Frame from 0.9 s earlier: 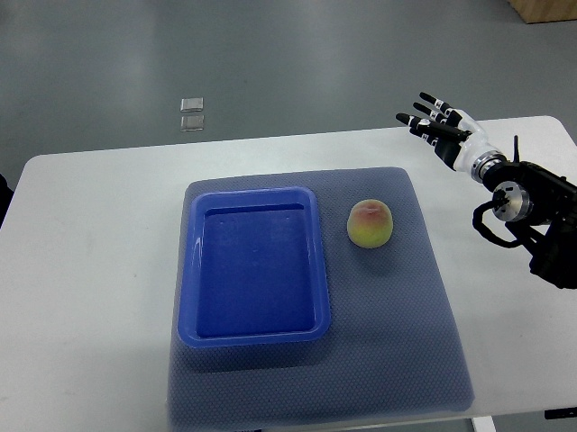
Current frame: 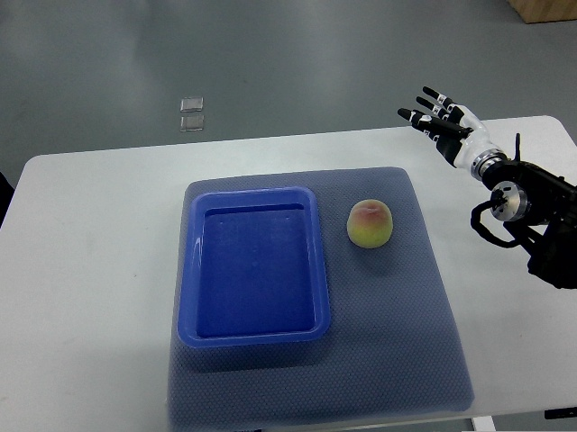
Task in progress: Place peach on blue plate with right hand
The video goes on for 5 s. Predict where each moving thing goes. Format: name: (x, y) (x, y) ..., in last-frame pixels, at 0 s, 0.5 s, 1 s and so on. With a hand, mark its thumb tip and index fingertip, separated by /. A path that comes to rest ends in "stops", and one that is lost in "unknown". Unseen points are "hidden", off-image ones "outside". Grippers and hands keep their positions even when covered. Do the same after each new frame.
yellow-red peach: (370, 223) (370, 223) (370, 223) (370, 223) (370, 223) (369, 224) (368, 224) (357, 222) (302, 212) (256, 220) (250, 247)
black and white robot hand: (398, 112)/(423, 89) (389, 118)/(409, 90) (379, 125)/(396, 90) (358, 150)/(343, 93) (380, 204)/(336, 158) (380, 218)/(337, 180) (380, 233)/(338, 202) (370, 242)/(327, 218) (315, 233)/(273, 211) (270, 241)/(228, 221) (262, 245)/(216, 215)

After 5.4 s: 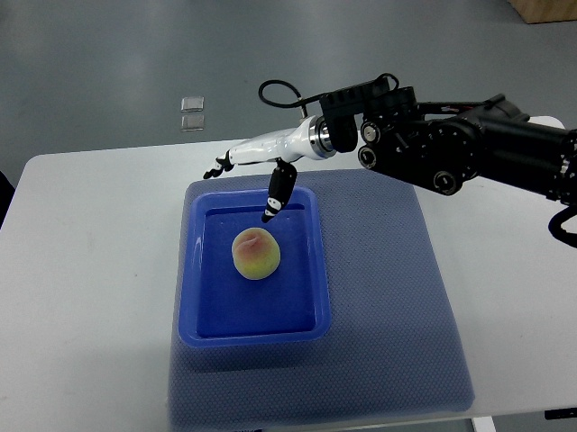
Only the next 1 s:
black and white robot hand: (264, 220)/(211, 176) (328, 149)/(320, 111) (366, 107)/(386, 71)

